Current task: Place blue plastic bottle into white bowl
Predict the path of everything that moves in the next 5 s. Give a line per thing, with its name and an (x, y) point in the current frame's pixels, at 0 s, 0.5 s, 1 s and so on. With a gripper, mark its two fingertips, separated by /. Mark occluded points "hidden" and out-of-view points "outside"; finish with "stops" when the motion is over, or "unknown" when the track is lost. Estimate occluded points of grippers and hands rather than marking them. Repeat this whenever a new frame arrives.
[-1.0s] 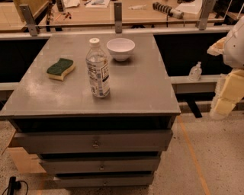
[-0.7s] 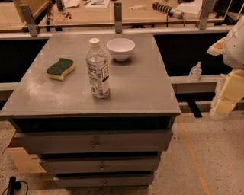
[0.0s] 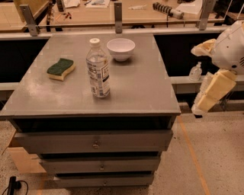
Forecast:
clear plastic water bottle: (98, 70) (98, 70) (98, 70) (98, 70) (98, 70) (98, 70) (98, 70) (100, 62) (102, 54) (112, 34) (116, 19)
robot gripper: (196, 112)/(193, 51) (173, 109)/(174, 53) (150, 105)/(155, 56) (142, 104)/(151, 56) (122, 99)/(140, 58) (101, 89)/(127, 54) (92, 76)/(114, 54) (93, 68)/(105, 54) (96, 60)/(107, 48) (106, 41)/(118, 29) (109, 26)/(121, 14)

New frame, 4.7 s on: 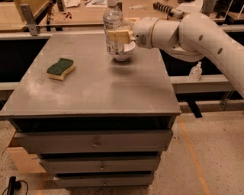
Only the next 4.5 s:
clear plastic water bottle: (114, 27) (117, 15) (118, 15) (118, 21) (119, 27) (120, 31) (122, 33) stops
robot gripper: (108, 34)/(120, 22) (110, 22)/(122, 10) (111, 21)/(123, 10) (112, 27)/(123, 15) (113, 32)/(123, 21) (113, 37)/(125, 26) (112, 41)/(128, 29) (112, 47)/(139, 26) (122, 48)/(151, 25) (131, 49)/(160, 24)

